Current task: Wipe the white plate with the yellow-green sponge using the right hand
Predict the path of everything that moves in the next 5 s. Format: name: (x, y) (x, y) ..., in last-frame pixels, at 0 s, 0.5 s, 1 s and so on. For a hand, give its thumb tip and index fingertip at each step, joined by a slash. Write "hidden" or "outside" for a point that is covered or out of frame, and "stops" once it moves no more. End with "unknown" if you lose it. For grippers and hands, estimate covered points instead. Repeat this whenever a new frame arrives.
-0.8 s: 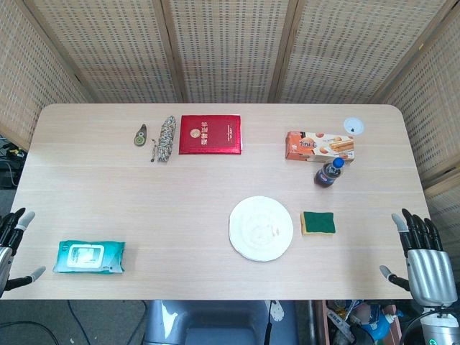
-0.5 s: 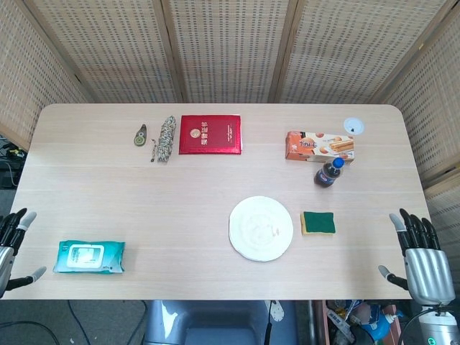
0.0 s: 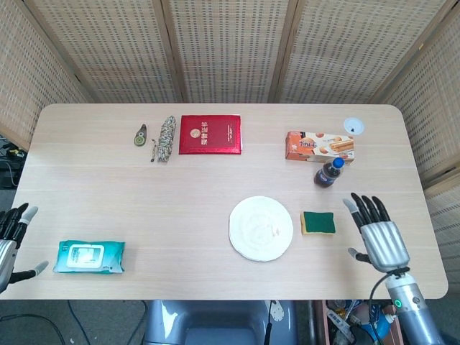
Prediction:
yellow-green sponge: (318, 223) (318, 223) (317, 223) (313, 222) (290, 224) (271, 229) (263, 236) (263, 238) (261, 234) stops
left robot hand: (47, 263)/(36, 208) (51, 261)/(41, 207) (52, 260)/(44, 206) stops
right robot hand: (350, 250)/(344, 201) (331, 242)/(321, 202) (318, 237)/(307, 205) (312, 235)/(303, 208) (288, 236)/(279, 210) (268, 241)/(259, 216) (261, 247)/(250, 223) (261, 249)/(251, 225) (259, 245)/(250, 221) (258, 243)/(251, 219) (261, 243)/(255, 220)

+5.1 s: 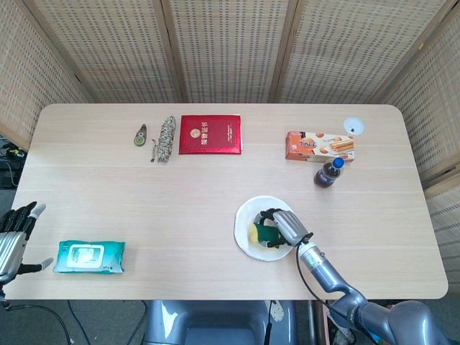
yellow-green sponge: (265, 234) (268, 235) (271, 229) (271, 234) (269, 242) (269, 246) (269, 244) (266, 241) (266, 243) (264, 239) (289, 224)
right robot hand: (262, 244)/(256, 221) (264, 244)/(258, 221) (267, 239)/(261, 216) (268, 244)/(261, 221) (267, 252)/(259, 229) (268, 256)/(259, 233) (268, 254)/(259, 232) (264, 251)/(255, 229) (263, 253)/(254, 232) (262, 249)/(253, 227) (286, 233)/(278, 212)

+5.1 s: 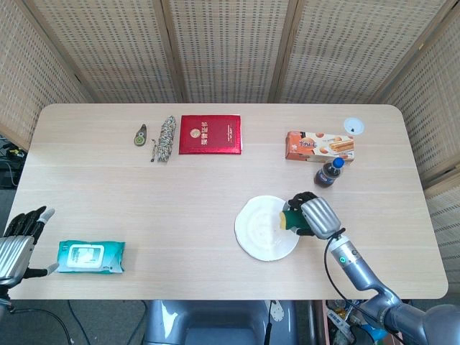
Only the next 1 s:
yellow-green sponge: (295, 220) (311, 215) (311, 214)
right robot hand: (293, 229)/(285, 208) (315, 236)/(303, 199) (316, 246)/(308, 198)

